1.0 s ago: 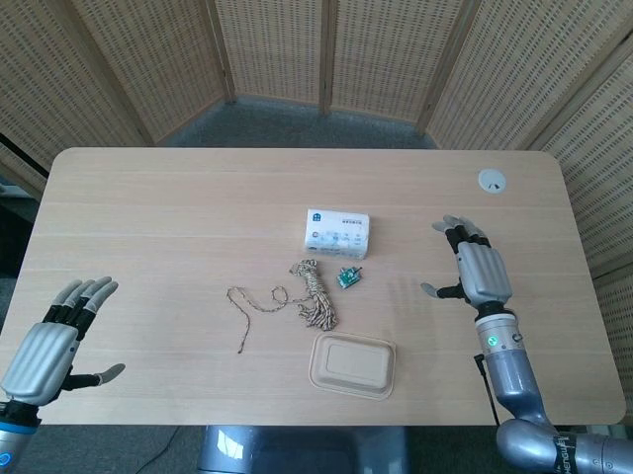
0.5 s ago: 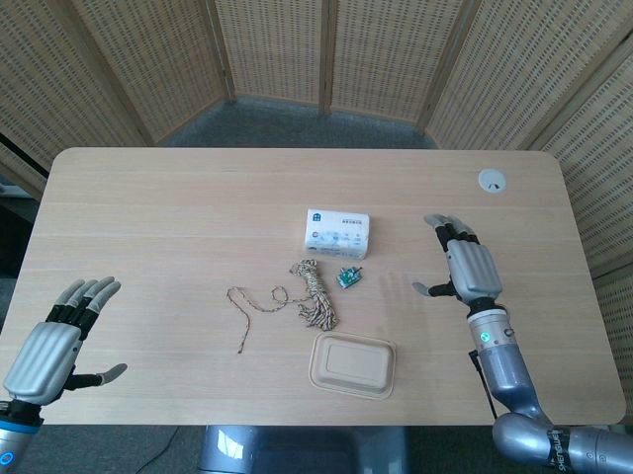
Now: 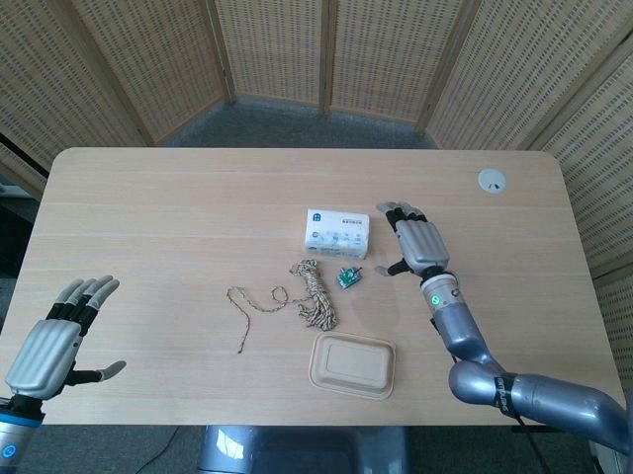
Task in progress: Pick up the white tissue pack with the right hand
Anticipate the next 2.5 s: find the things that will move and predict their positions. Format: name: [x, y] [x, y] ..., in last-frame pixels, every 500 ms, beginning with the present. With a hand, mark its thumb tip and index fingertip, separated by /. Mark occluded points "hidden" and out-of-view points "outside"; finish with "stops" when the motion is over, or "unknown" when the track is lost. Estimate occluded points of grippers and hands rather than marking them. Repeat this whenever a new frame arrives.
white tissue pack: [337, 233] [337, 233] [337, 234] [333, 236] [330, 228] [349, 214]
left robot hand: [125, 363]/[118, 282] [122, 358]/[114, 278] [113, 358]/[103, 277] [107, 361]/[95, 281] [119, 365]/[109, 285] [117, 371]/[106, 291]
right robot hand: [377, 269]/[378, 206] [359, 261]/[354, 205] [348, 258]/[345, 207] [332, 247]/[337, 211] [332, 243]/[337, 201] [353, 236]/[363, 183]

